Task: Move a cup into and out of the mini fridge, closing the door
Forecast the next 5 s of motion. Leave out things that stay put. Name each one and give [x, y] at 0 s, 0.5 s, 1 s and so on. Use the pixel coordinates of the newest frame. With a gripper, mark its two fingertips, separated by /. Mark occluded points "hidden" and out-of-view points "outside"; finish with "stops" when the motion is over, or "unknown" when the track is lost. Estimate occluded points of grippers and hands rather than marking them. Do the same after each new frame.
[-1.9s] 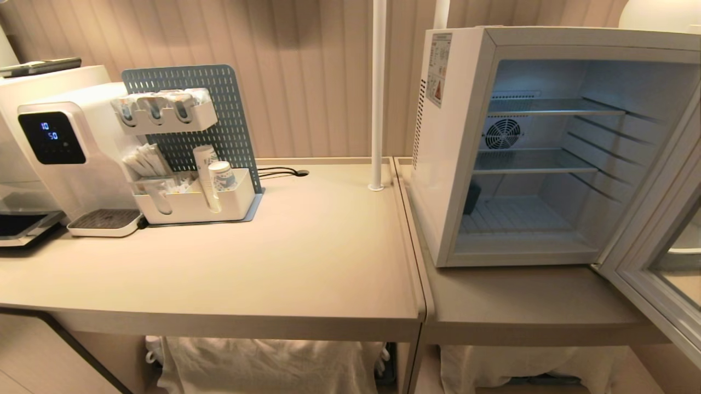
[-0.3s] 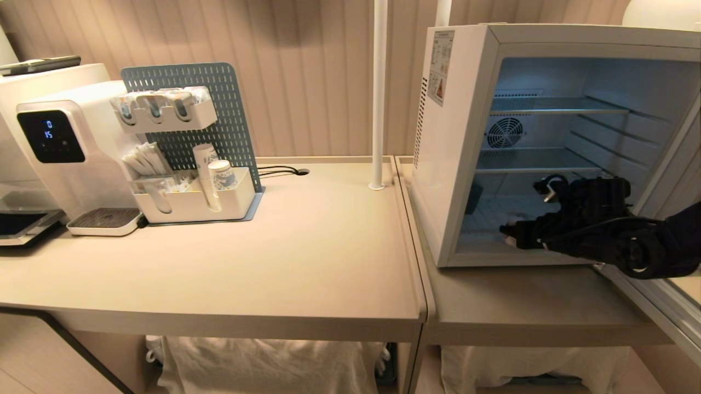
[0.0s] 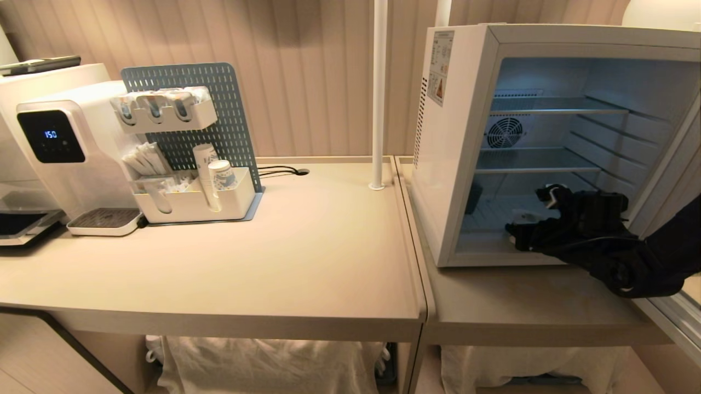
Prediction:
small white yogurt cup: [519, 229] [518, 221] [517, 215] [516, 210] [516, 208] [516, 208] [516, 208] [516, 208] [516, 208] [516, 208] [509, 201]
robot's right gripper: [510, 234]/[527, 233] [506, 231]/[523, 231] [499, 230]/[515, 229] [498, 231]/[514, 231] [497, 231]/[518, 230] [501, 240]/[527, 239] [518, 251]/[555, 249] [595, 258]/[596, 258] outside outside outside

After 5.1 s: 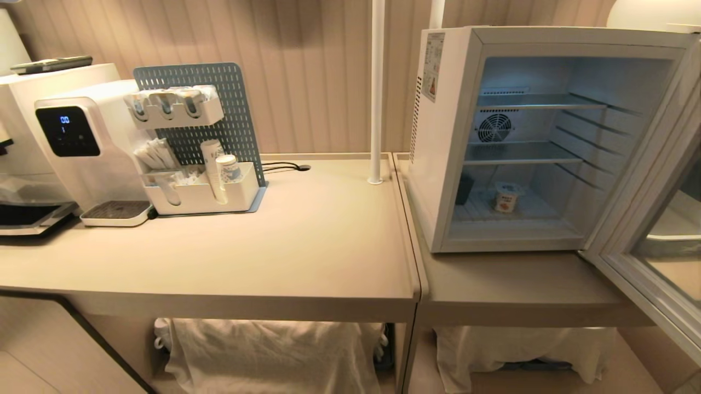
small white yogurt cup: [506, 198] [498, 193] [462, 193] [425, 193] [388, 194] [376, 194] [365, 195] stops
mini fridge glass door: [667, 200] [656, 194] [631, 198] [606, 202] [580, 206] [566, 208] [552, 210] [548, 210] [526, 211] [455, 196] [377, 179]
robot's right gripper: outside outside outside outside outside outside outside [596, 219]/[596, 219] [561, 260]/[560, 259] [493, 258]/[493, 257] [378, 180]/[379, 180]

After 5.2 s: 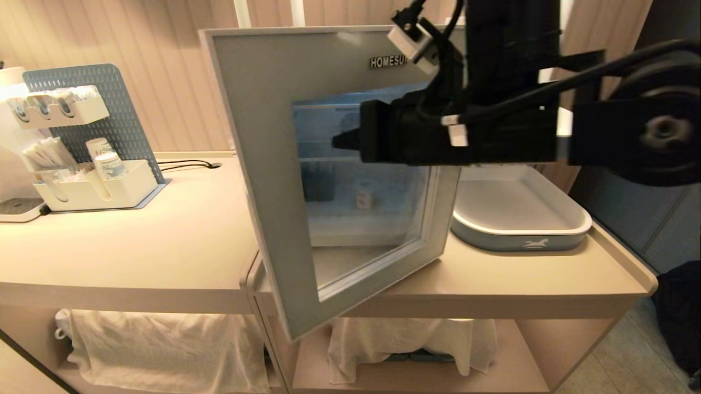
small white yogurt cup: [364, 195] hidden hidden hidden [364, 195] [364, 195] [364, 195] [364, 195] [364, 195] [372, 197] [380, 202]
mini fridge glass door: [346, 172] [356, 151] [356, 151] [356, 151] [356, 151] [356, 151] [356, 151] [356, 151] [356, 151] [369, 152] [383, 155]
robot's right gripper: [339, 154]/[340, 154] [329, 183]/[330, 182] [366, 182]/[368, 182] [589, 130]/[591, 130] outside outside outside outside outside stops

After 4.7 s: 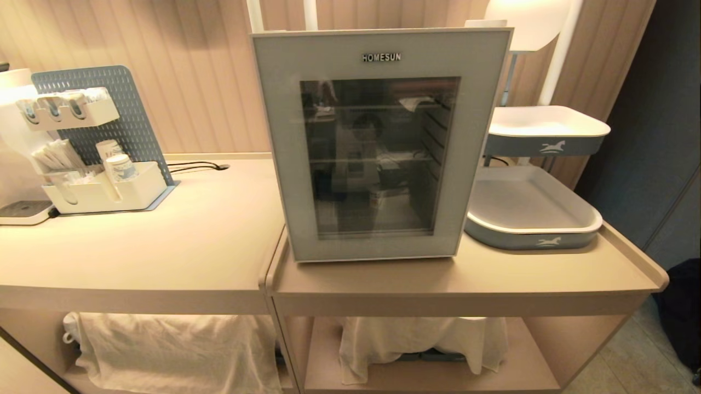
small white yogurt cup: [378, 198] [383, 205] [386, 209] stops
mini fridge glass door: [379, 152] [386, 157] [390, 160] [390, 160] [390, 160] [390, 160] [390, 160] [390, 160] [390, 160] [394, 167] [441, 197]
robot's left gripper: outside outside outside outside [5, 107]/[8, 107] [188, 177]/[191, 179] [232, 175]/[239, 189] [269, 188]/[277, 203] [280, 190]/[283, 206] [283, 187]/[281, 208] [262, 203]/[71, 373]

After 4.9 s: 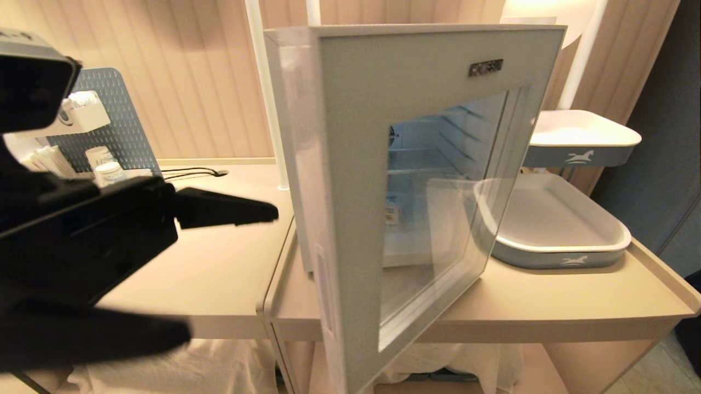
small white yogurt cup: [390, 208] [390, 208] [390, 208] [390, 208] [390, 208] [390, 208] [390, 208] [390, 208] [389, 204] [388, 194] [394, 187]
mini fridge glass door: [421, 195] [576, 212] [593, 214] [600, 214] [601, 214] [601, 214] [601, 214] [601, 214] [597, 210] [588, 199] [586, 190]
robot's left gripper: [274, 190]/[185, 287] [48, 227]/outside outside outside outside outside outside outside outside stops

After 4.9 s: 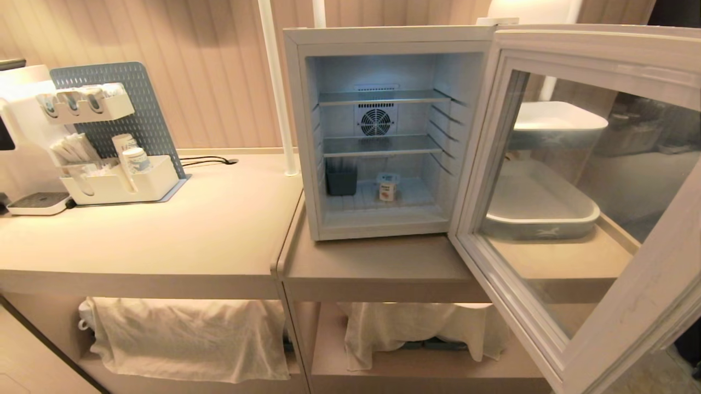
small white yogurt cup: [387, 187] [415, 186] [451, 185] [472, 188] [493, 190] [500, 193] [505, 196] stops
mini fridge glass door: [580, 192] [602, 186] [627, 184] [639, 185] [651, 187] [658, 190] [663, 194] [668, 197] stops
robot's right gripper: outside outside outside outside outside outside outside outside [543, 272]/[558, 269] [516, 238]/[552, 234] [498, 223]/[541, 221]

